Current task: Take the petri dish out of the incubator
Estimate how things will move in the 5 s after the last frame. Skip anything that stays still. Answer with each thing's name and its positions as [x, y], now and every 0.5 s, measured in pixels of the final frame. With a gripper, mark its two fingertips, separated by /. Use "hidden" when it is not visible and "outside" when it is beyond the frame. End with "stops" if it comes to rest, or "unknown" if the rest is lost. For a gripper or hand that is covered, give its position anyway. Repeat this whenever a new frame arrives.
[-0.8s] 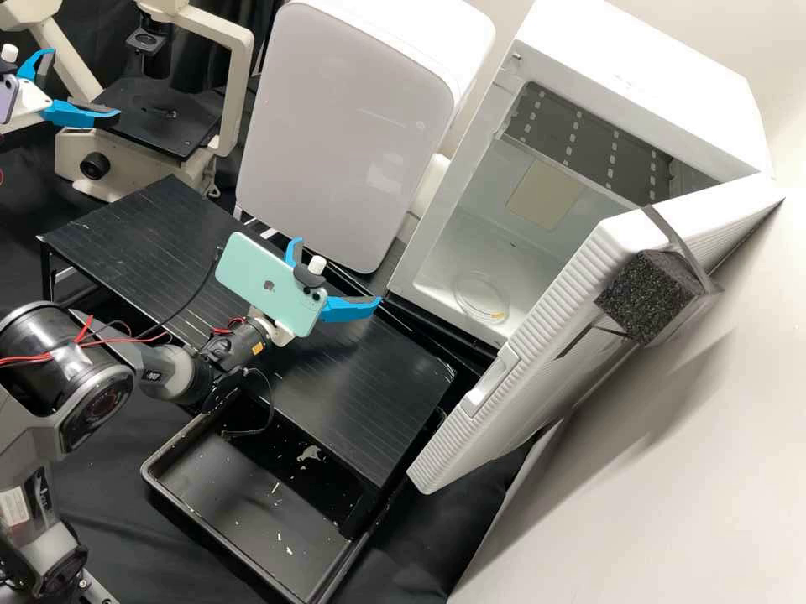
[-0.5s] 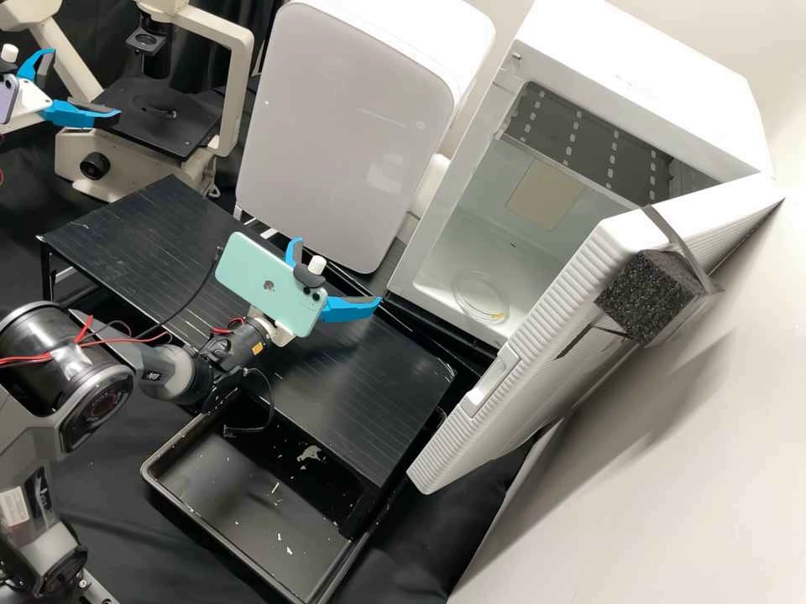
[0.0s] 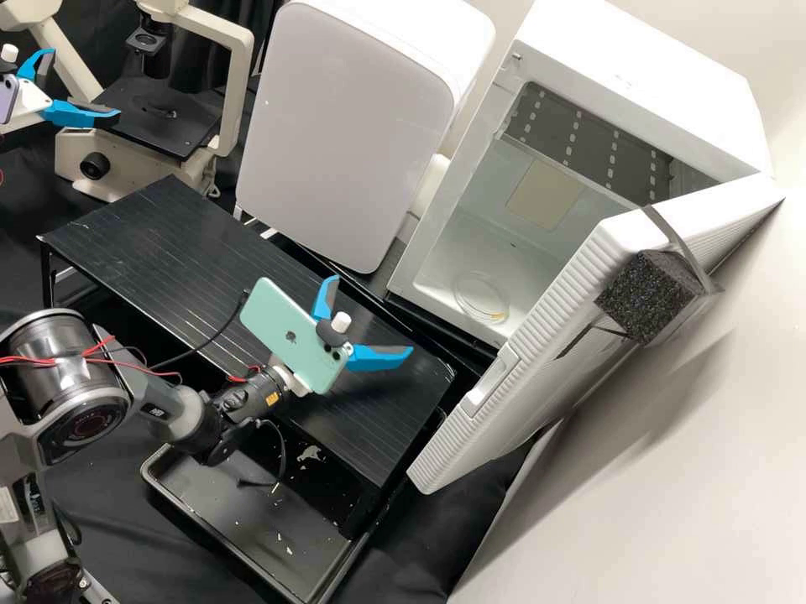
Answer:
clear petri dish: [481, 298] [481, 298] [481, 298] [481, 298] [481, 298] [481, 298] [481, 298] [480, 296] [481, 296] [465, 305] [401, 311]
robot's right gripper: [412, 356]/[340, 282] [485, 370]/[417, 286] [500, 349]/[432, 273] [512, 335]/[442, 265] [515, 340]/[448, 270] [508, 320]/[465, 275] [505, 318]/[463, 274] [505, 316]/[462, 273] [506, 317]/[463, 274] [490, 327]/[447, 281] [458, 348]/[414, 296]

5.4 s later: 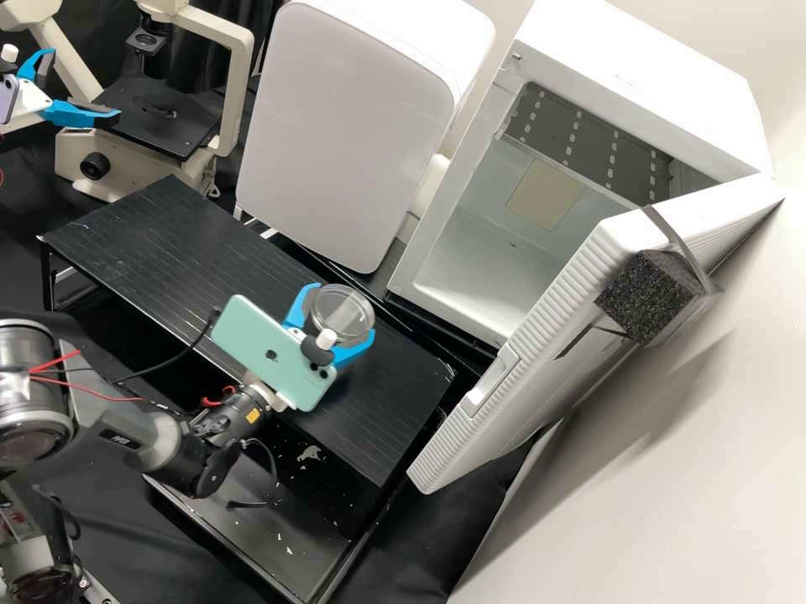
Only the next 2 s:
clear petri dish: [340, 315] [284, 315] [271, 313] stops
robot's right gripper: [378, 338]/[327, 292] [309, 326]/[250, 291] [319, 337]/[223, 286] [315, 332]/[217, 284] [333, 349]/[244, 275]

